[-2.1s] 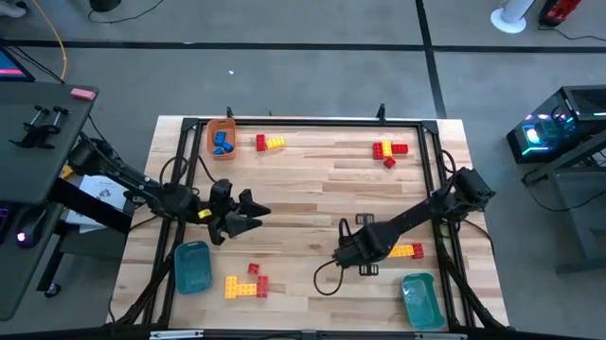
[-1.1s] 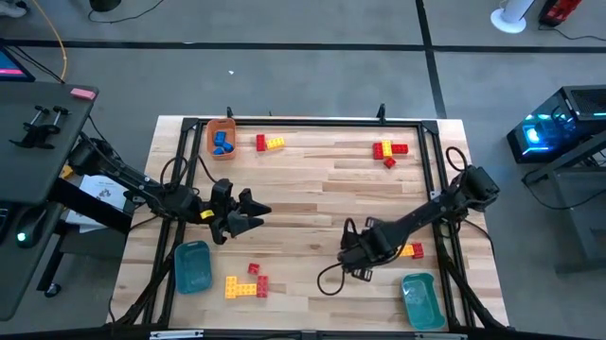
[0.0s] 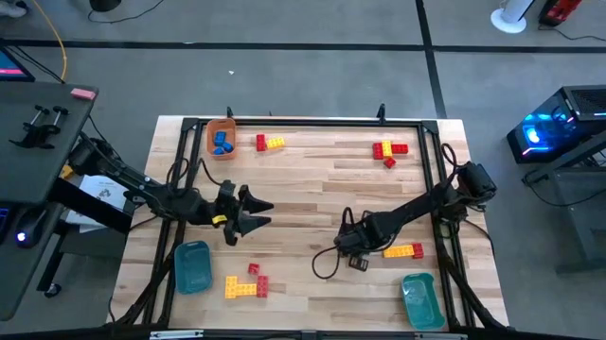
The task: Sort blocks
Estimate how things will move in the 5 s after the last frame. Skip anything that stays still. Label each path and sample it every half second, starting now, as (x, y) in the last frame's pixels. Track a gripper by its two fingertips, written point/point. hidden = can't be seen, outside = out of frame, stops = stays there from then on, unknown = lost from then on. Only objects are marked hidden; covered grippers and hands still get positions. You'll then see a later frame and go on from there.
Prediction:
long red brick: hidden (316, 248) (309, 253) (302, 257) (283, 232) (264, 207) hidden (193, 246) hidden hidden hidden
robot's left gripper: (274, 208)/(271, 220) (278, 215)/(274, 235) (306, 234)/(301, 247) (311, 248)/(304, 261) (308, 259)/(305, 265) (286, 223)/(285, 227) (216, 162)/(219, 164) (209, 228)/(211, 231) (180, 261)/(182, 264) (186, 271)/(189, 284) (237, 265)/(238, 277)
robot's right gripper: (357, 245)/(358, 244) (319, 245)/(319, 245) (311, 246)/(311, 246) (309, 254)/(309, 254) (305, 255)/(305, 255) (307, 230)/(307, 222) (311, 213)/(313, 204) (315, 217)/(316, 208) (315, 217)/(316, 207) (315, 219)/(317, 209) (317, 256)/(318, 246)

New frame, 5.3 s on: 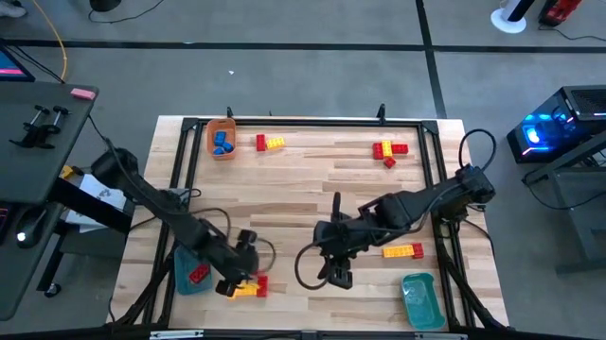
robot's left gripper: (257, 265)/(252, 278) (259, 263)/(255, 275) (257, 262)/(252, 274) (250, 262)/(248, 268) (191, 276)/(192, 284) (179, 277)/(181, 291) (238, 263)/(242, 277) (265, 274)/(275, 281) (258, 281)/(260, 284) (262, 287)/(262, 287) (260, 283)/(260, 283)
robot's right gripper: (322, 267)/(322, 257) (323, 268)/(324, 258) (323, 268)/(324, 257) (323, 267)/(324, 257) (318, 256)/(319, 245) (318, 255)/(318, 244) (318, 256)/(319, 246) (327, 266)/(328, 255) stops

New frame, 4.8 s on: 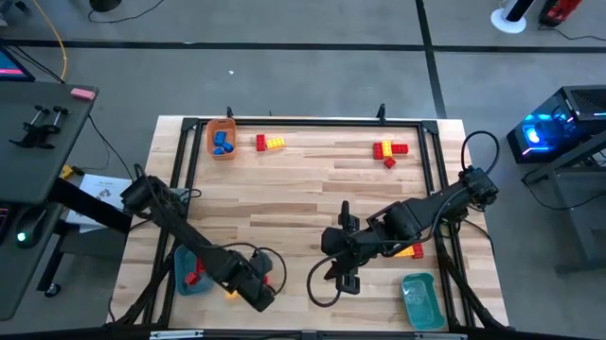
long red brick: (263, 284) hidden hidden hidden hidden hidden (257, 243) (265, 246) (268, 249) (250, 242) (204, 249)
robot's left gripper: (258, 285)/(258, 285) (263, 282)/(263, 282) (261, 284)/(261, 284) (269, 255)/(269, 255) (255, 246)/(255, 246) (254, 238)/(255, 238) (248, 242)/(259, 247) (252, 246)/(267, 252) (251, 246)/(265, 253) (240, 235)/(245, 239) (185, 266)/(190, 269)
robot's right gripper: (328, 267)/(328, 256) (328, 267)/(328, 256) (327, 263)/(328, 252) (327, 262)/(328, 251) (326, 258)/(327, 248) (326, 257)/(328, 246) (325, 254)/(327, 243) (325, 254)/(327, 243) (325, 254)/(327, 243) (324, 252)/(326, 242) (320, 246)/(321, 235)

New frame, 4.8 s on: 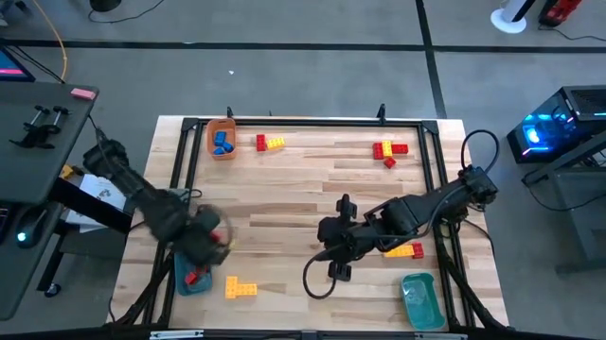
long red brick: (214, 237) (188, 266) hidden hidden (191, 262) stops
long red brick: (378, 151) (378, 151) (378, 151) (378, 151) (378, 151) hidden (378, 151) (378, 151) (377, 153) (370, 169) (363, 190)
robot's left gripper: (207, 243)/(212, 246) (176, 269)/(185, 273) (207, 261)/(220, 270) (260, 229)/(266, 242) (283, 187)/(285, 199) (281, 157)/(286, 165) (279, 141)/(286, 144) stops
robot's right gripper: (320, 248)/(322, 237) (319, 246)/(321, 236) (326, 254)/(328, 244) (375, 258)/(381, 250) (367, 194)/(375, 191) (373, 152)/(380, 153) (378, 150)/(382, 149) (388, 145)/(388, 145) (386, 150)/(386, 150) (370, 165)/(370, 165) (368, 176)/(368, 176)

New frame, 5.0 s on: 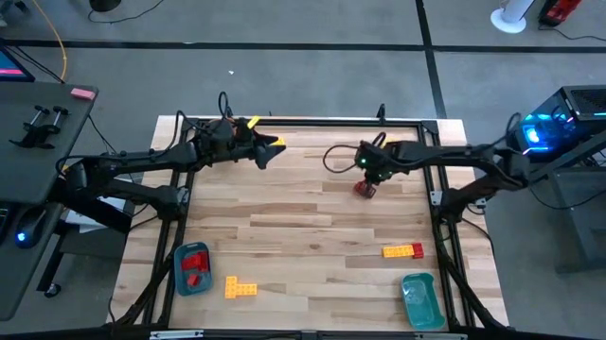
long red brick: (363, 190) (363, 191) (362, 190) (354, 185) (325, 172) (310, 176) (308, 181) (306, 185) (293, 186) (262, 182) (229, 232)
robot's left gripper: (278, 139)/(285, 147) (280, 142)/(286, 150) (280, 141)/(286, 149) (278, 133)/(285, 142) (289, 135)/(291, 155) (307, 158)/(305, 175) (312, 174)/(307, 190) (313, 182)/(310, 190) (310, 183)/(309, 187) (262, 178)/(262, 182) (231, 234)/(232, 237)
robot's right gripper: (368, 176)/(368, 176) (365, 184)/(370, 180) (365, 195)/(374, 185) (372, 191)/(372, 190) (324, 170)/(324, 170) (316, 180)/(316, 180) (315, 185)/(315, 185) (315, 185)/(315, 185) (312, 187)/(313, 185) (307, 146)/(310, 139) (305, 163)/(305, 156)

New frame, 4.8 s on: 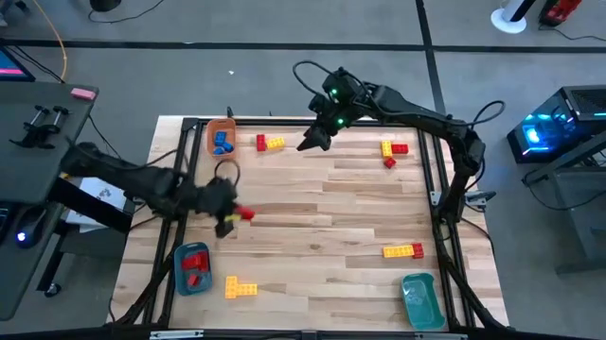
long red brick: (244, 212) (206, 261) (199, 266) (200, 272) (199, 280) stops
robot's left gripper: (243, 210)/(244, 213) (201, 277)/(202, 280) (188, 266)/(190, 272) (195, 255)/(200, 270) (256, 169)/(266, 178) (255, 138)/(268, 141) (256, 131)/(269, 132) (253, 131)/(265, 132) (254, 141)/(266, 142) (255, 143)/(265, 144) (263, 126)/(268, 128)
robot's right gripper: (301, 145)/(303, 139) (315, 192)/(312, 183) (322, 216)/(317, 207) (313, 206)/(312, 196) (303, 174)/(306, 164) (321, 124)/(326, 115) (333, 108)/(338, 100) stops

